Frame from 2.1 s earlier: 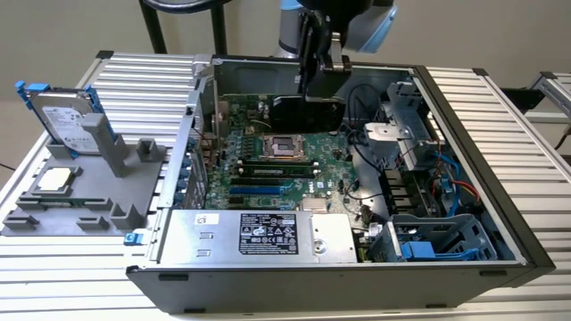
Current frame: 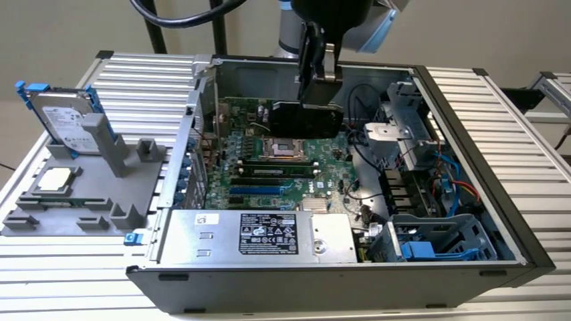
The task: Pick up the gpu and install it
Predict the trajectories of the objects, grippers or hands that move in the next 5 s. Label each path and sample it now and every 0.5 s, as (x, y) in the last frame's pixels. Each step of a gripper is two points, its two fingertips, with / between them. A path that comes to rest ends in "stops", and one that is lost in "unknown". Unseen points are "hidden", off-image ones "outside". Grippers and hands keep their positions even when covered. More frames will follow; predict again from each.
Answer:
gripper: (305, 115)/(305, 115) (305, 117)/(305, 117) (304, 119)/(304, 119) (304, 121)/(304, 121) (304, 122)/(304, 122) stops

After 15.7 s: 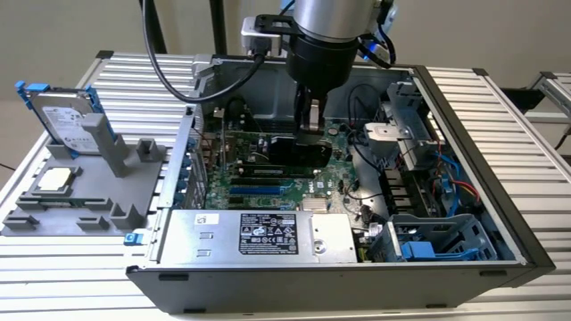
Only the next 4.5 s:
green graphics card with black cooler: (274, 148) (274, 149) (273, 149) (272, 151) (269, 153) (266, 156) (264, 158) (263, 160) (261, 162) (260, 164)
gripper: (299, 148)/(299, 148) (299, 148)/(299, 148) (299, 149)/(299, 149) (297, 150)/(297, 150) (293, 152)/(293, 152) (291, 155)/(291, 155) (289, 158)/(289, 158) (287, 161)/(287, 161) stops

